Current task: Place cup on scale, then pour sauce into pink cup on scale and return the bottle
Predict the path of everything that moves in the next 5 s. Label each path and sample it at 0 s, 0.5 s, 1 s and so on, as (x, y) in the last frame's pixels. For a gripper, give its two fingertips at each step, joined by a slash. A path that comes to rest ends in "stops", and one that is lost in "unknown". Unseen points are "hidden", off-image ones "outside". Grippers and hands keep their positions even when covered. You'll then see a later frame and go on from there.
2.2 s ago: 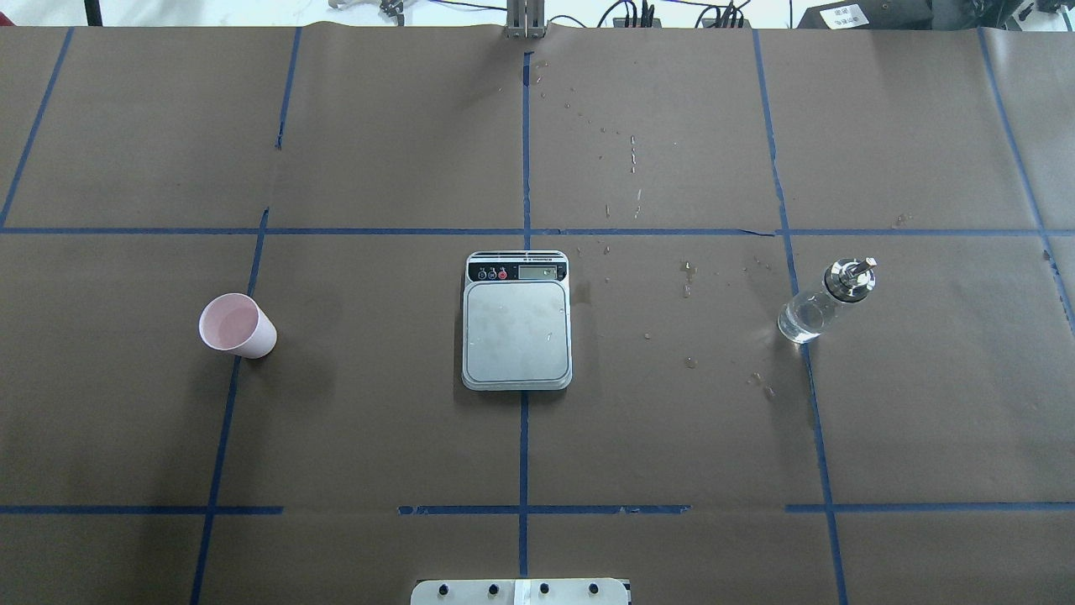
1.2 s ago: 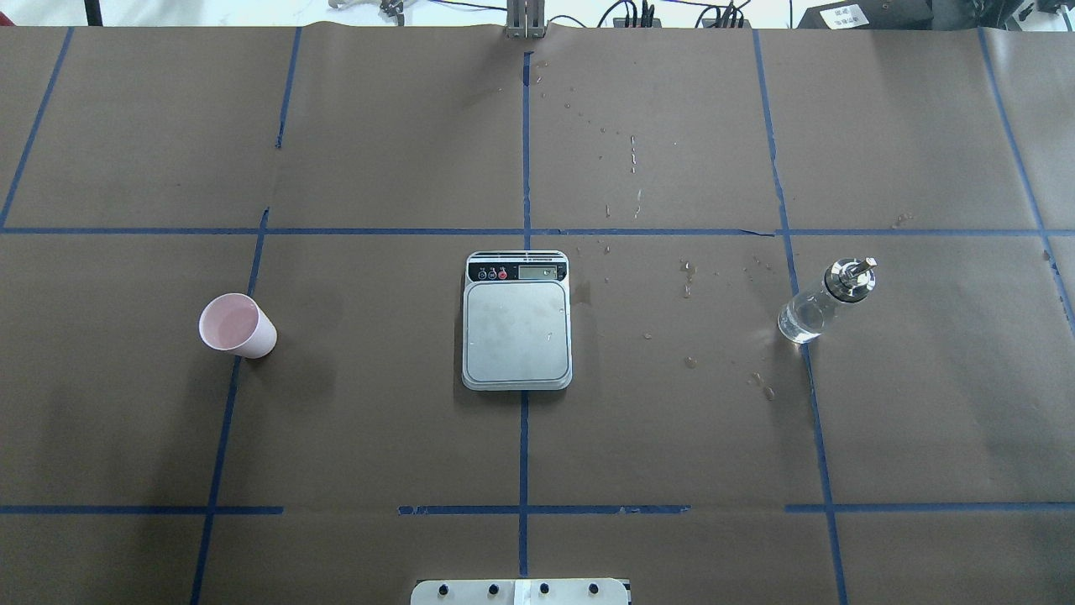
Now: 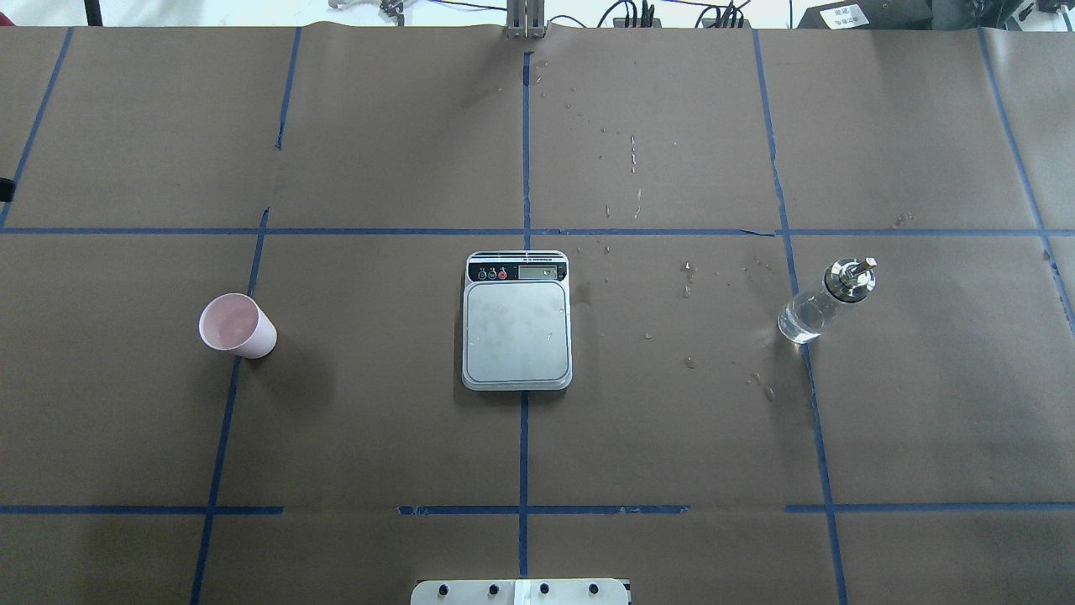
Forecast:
pink cup: (237, 326) (237, 326) (237, 326) (237, 326) (237, 326) (238, 327) (240, 329) (265, 319) (346, 314) (436, 310) (516, 306)
left gripper: (13, 185)/(12, 197) (150, 218)/(148, 229) (187, 256)/(186, 267) (201, 294)/(199, 305) (214, 313)/(210, 324) (217, 323)/(210, 333) (212, 324)/(205, 333) (236, 311)/(230, 320) (332, 302)/(328, 313) (440, 294)/(438, 307) (536, 287)/(536, 302)

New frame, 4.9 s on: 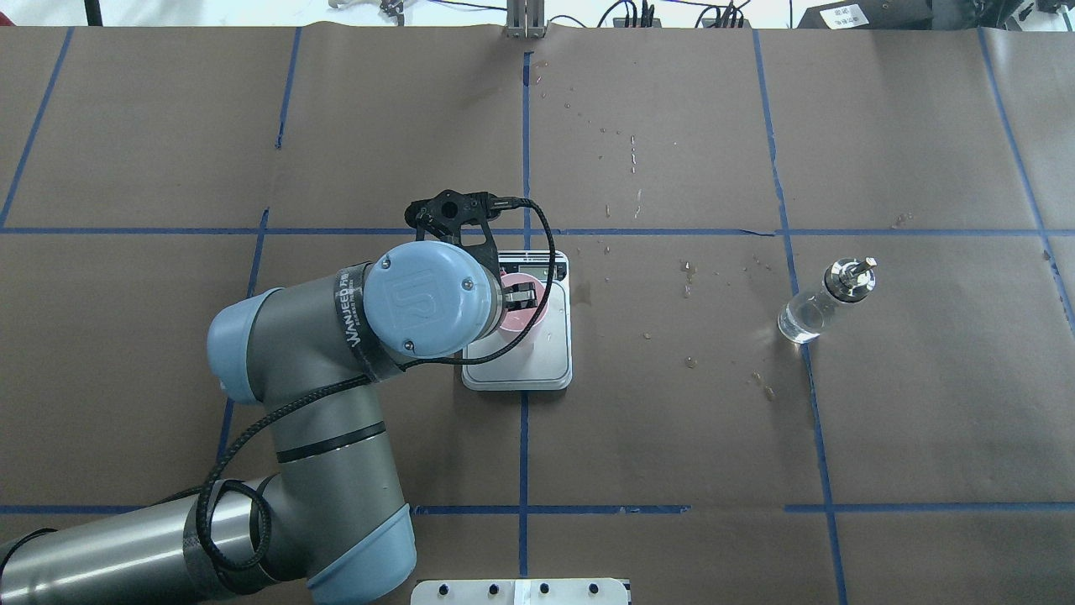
left gripper: (536, 287)/(536, 302) (536, 287)/(536, 302) (537, 287)/(537, 304) (526, 282)/(526, 301) (353, 252)/(349, 267) (116, 180)/(111, 193) outside outside outside outside outside
right gripper: outside outside outside outside outside (992, 223)/(994, 209) (893, 273)/(903, 255) (873, 324)/(879, 309) (881, 359)/(871, 344) (856, 353)/(848, 334) (831, 346)/(825, 324)

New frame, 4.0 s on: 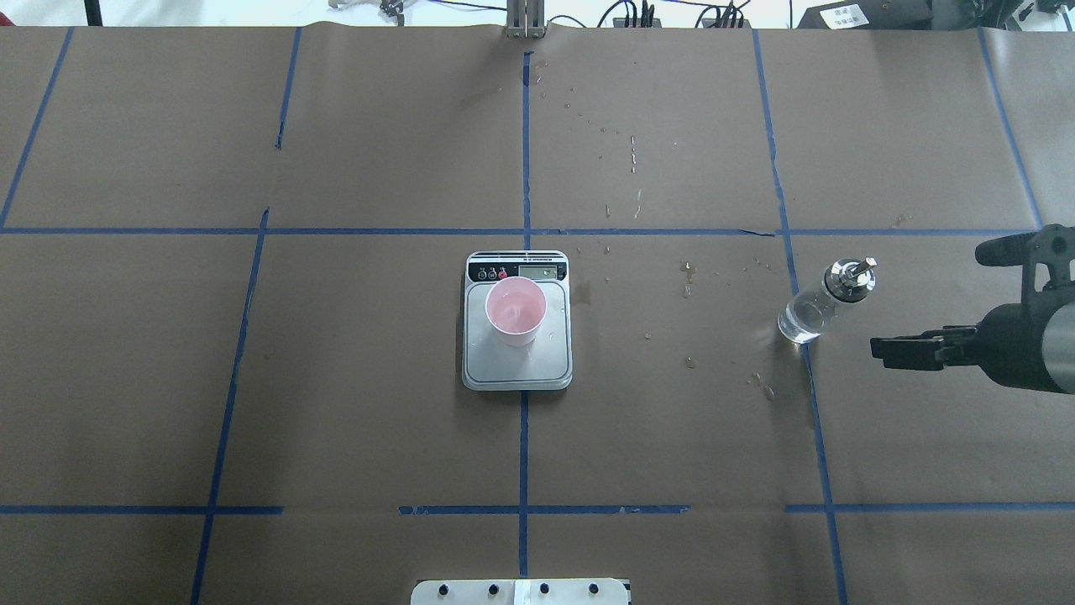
right gripper: (882, 360)/(872, 344) (857, 353)/(849, 335) (831, 346)/(826, 325) (817, 341)/(817, 319) (806, 336)/(812, 314) (796, 336)/(814, 317) (789, 337)/(820, 322) (785, 331)/(822, 317) (783, 324)/(825, 313) (783, 319)/(826, 312) (787, 310)/(830, 310)

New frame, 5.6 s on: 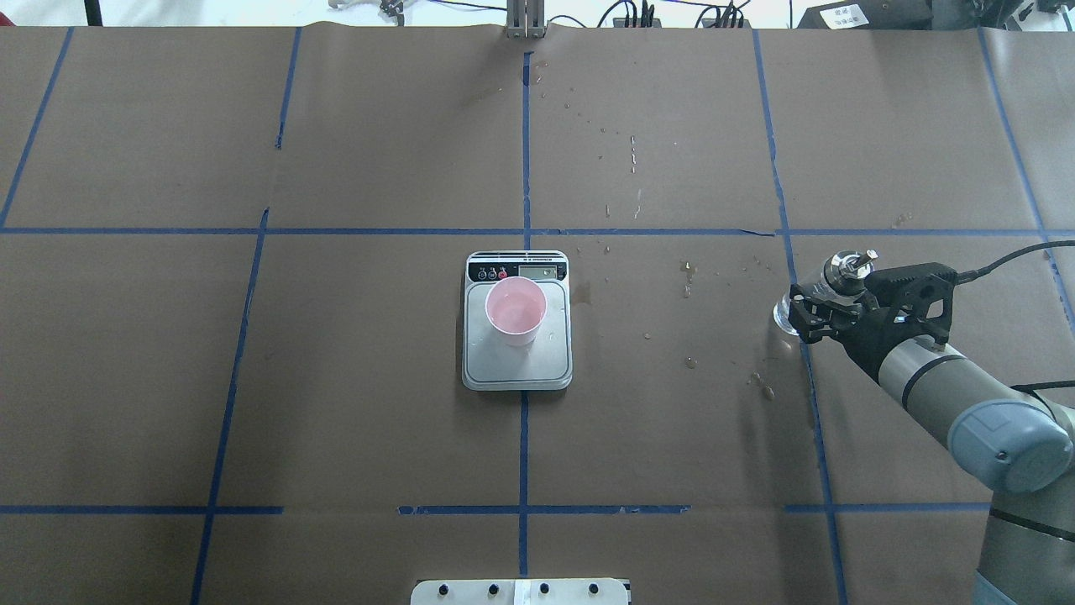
clear glass bottle with metal spout: (821, 294) (814, 282) (820, 231) (785, 211) (734, 202) (709, 208) (685, 213) (669, 215) (661, 209) (645, 202) (631, 197)
right gripper: (793, 299)/(836, 304) (785, 285)/(830, 293) (792, 239)/(837, 243) (757, 223)/(803, 223) (712, 212)/(753, 214) (700, 205)/(728, 218) (688, 198)/(703, 223) (679, 191)/(685, 223) (666, 184)/(669, 217) (642, 177)/(646, 211) (622, 173)/(633, 208)

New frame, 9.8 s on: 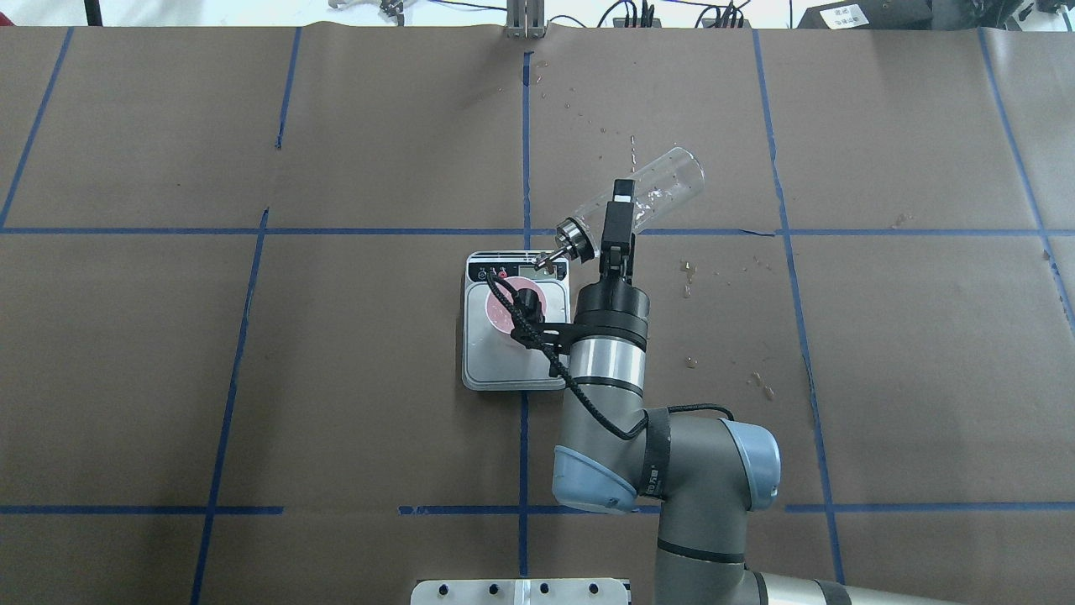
clear glass bottle with metal spout: (630, 203) (619, 210) (641, 214) (667, 229) (676, 246) (691, 256) (733, 252) (780, 246) (798, 247) (798, 258) (798, 271)
right gripper: (623, 181)/(627, 217) (632, 184)/(644, 213) (648, 190)/(674, 209) (646, 214)/(697, 209) (649, 238)/(703, 236) (661, 255)/(715, 256) (703, 257)/(750, 263) (751, 251)/(791, 263) (769, 249)/(807, 265) (770, 257)/(809, 274) (771, 269)/(811, 286)

